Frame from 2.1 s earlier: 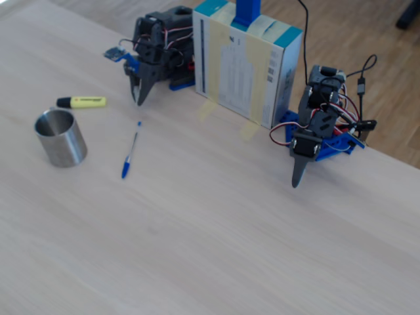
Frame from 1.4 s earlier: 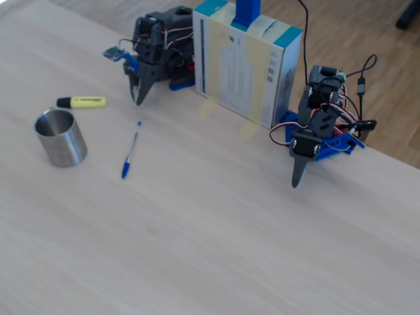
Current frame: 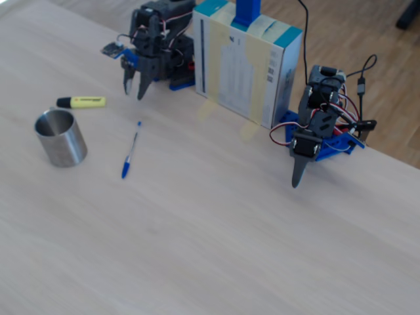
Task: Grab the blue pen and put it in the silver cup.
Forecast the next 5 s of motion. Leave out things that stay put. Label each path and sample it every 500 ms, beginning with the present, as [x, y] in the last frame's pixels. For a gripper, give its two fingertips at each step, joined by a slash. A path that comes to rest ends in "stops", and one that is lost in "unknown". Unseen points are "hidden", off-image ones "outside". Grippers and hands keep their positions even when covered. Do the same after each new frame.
gripper: [132, 104]/[131, 101] [133, 108]/[130, 104] [133, 114]/[127, 107] [130, 125]/[121, 118] [130, 135]/[120, 127] [134, 145]/[123, 138] [137, 153]/[125, 146] [141, 162]/[130, 154] [140, 171]/[130, 163] [140, 171]/[130, 163] [142, 168]/[132, 160]

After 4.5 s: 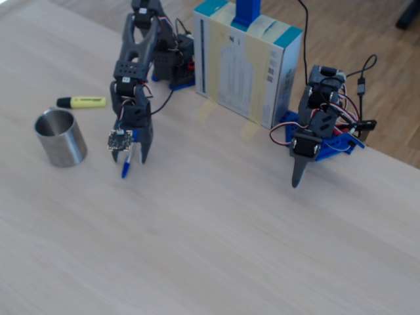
blue ballpoint pen: [131, 150] [132, 150] [132, 150] [133, 150] [135, 150] [137, 150] [139, 150] [140, 143] [141, 136] [142, 129] [140, 115]
gripper: [140, 171]/[130, 163] [142, 168]/[132, 160] [143, 166]/[133, 158] [142, 166]/[137, 161] [142, 165]/[139, 163] [142, 165]/[140, 164] [142, 165]/[141, 164] [143, 160]/[142, 159] [140, 156]/[139, 155] [141, 145]/[140, 145] [138, 128]/[137, 128]

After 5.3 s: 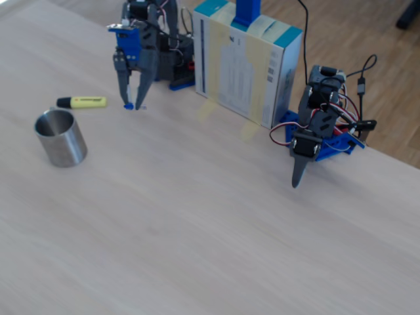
blue ballpoint pen: [138, 107] [123, 90] [109, 72] [87, 64] [70, 54] [58, 43] [50, 40] [42, 54] [41, 74] [42, 85] [38, 89]
gripper: [133, 111]/[132, 111] [119, 76]/[118, 77] [104, 63]/[103, 64] [78, 51]/[77, 52] [58, 40]/[57, 41] [47, 21]/[46, 23] [38, 18]/[37, 19] [28, 39]/[27, 40] [27, 67]/[27, 68] [28, 76]/[27, 77] [22, 79]/[22, 80]

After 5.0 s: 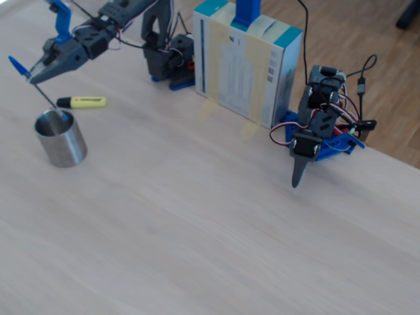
blue ballpoint pen: [38, 89] [34, 91] [27, 95] [26, 104] [31, 113] [38, 119] [46, 123] [52, 127] [54, 127] [47, 133] [47, 133]
gripper: [22, 79]/[22, 80] [15, 78]/[14, 79] [9, 83]/[8, 83] [10, 97]/[10, 98] [13, 105]/[12, 106] [24, 116]/[24, 116] [27, 121]/[27, 121] [38, 128]/[38, 128] [40, 129]/[40, 129] [40, 129]/[39, 129] [34, 124]/[31, 125]

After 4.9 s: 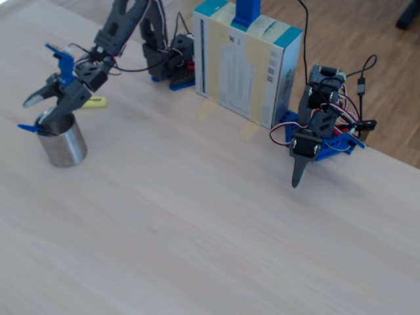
gripper: [33, 124]/[31, 124] [34, 123]/[31, 127] [34, 115]/[29, 121] [40, 91]/[32, 101] [52, 65]/[40, 78] [68, 65]/[59, 77] [78, 76]/[72, 85] [88, 89]/[82, 95] [94, 97]/[91, 100] [102, 101]/[100, 102] [110, 105]/[108, 103]

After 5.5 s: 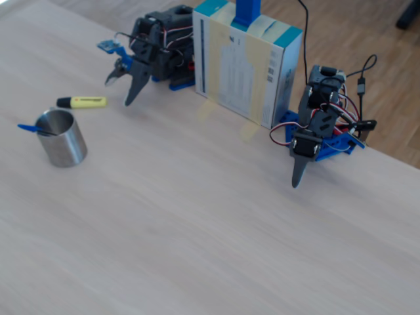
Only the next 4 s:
gripper: [120, 108]/[120, 103] [130, 109]/[130, 101] [132, 109]/[131, 102] [132, 109]/[132, 106] stops

